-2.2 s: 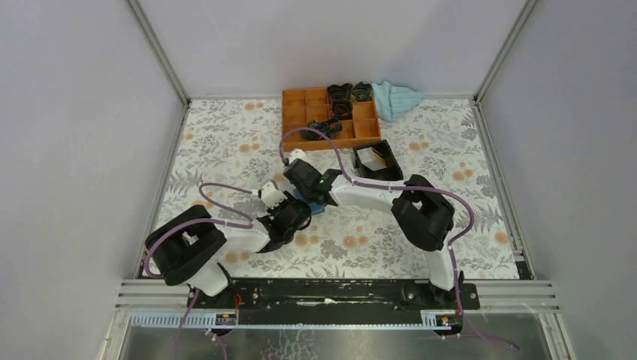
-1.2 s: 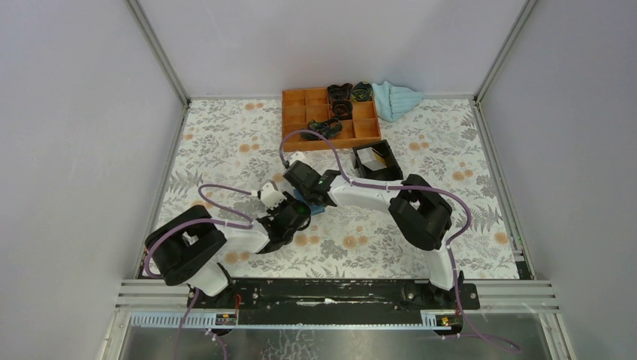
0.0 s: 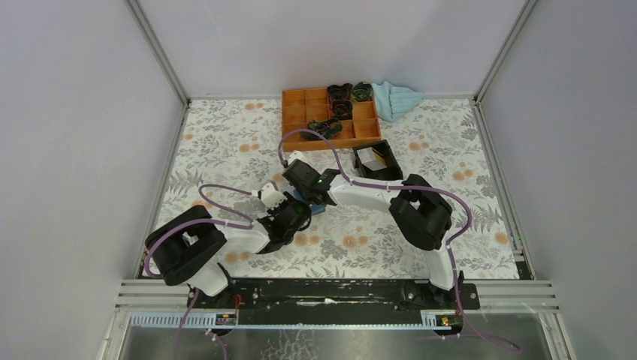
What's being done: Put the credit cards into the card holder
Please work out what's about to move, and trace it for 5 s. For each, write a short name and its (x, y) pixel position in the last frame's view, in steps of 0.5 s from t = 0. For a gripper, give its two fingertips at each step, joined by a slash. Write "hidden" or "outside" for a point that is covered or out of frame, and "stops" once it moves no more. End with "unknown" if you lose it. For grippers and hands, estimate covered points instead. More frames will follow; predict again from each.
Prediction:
blue card holder: (310, 201) (310, 201) (310, 201) (310, 201) (310, 199) (311, 196) (313, 195) (315, 193) stops
robot's left gripper: (297, 207)/(302, 203) (297, 207)/(302, 203) (297, 207)/(303, 203) (297, 207)/(303, 203) (298, 207)/(303, 204) (298, 207)/(304, 203) (298, 207)/(304, 203) (291, 204)/(298, 200) (297, 189)/(304, 186) (304, 179)/(310, 177) (311, 172)/(314, 171)

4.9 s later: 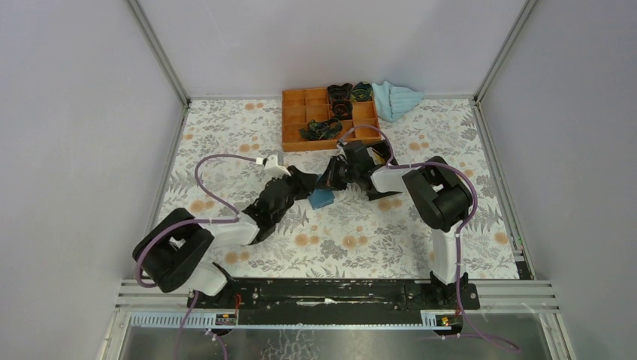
robot's left gripper: (310, 174)/(315, 173) (308, 169)/(308, 169) (320, 179)/(320, 179) (321, 175)/(321, 175) (311, 173)/(311, 173) (305, 175)/(305, 175) (307, 180)/(307, 180) (313, 188)/(313, 188) stops
robot's right gripper: (316, 186)/(316, 186) (316, 186)/(316, 186) (316, 185)/(316, 185) (318, 182)/(318, 182) (316, 184)/(316, 184) (313, 180)/(313, 180) (320, 173)/(321, 173) (327, 179)/(327, 179) (332, 173)/(332, 173) (321, 185)/(321, 185) (322, 185)/(322, 185)

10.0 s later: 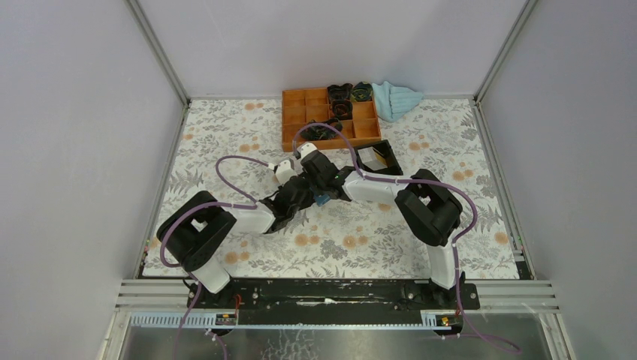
robot's right gripper: (318, 184)/(318, 184) (317, 185)/(319, 184) (315, 184)/(320, 181) (316, 183)/(323, 178) (316, 182)/(322, 177) (316, 181)/(322, 176) (318, 180)/(322, 177) (321, 179)/(322, 178) (323, 183)/(328, 179) stops

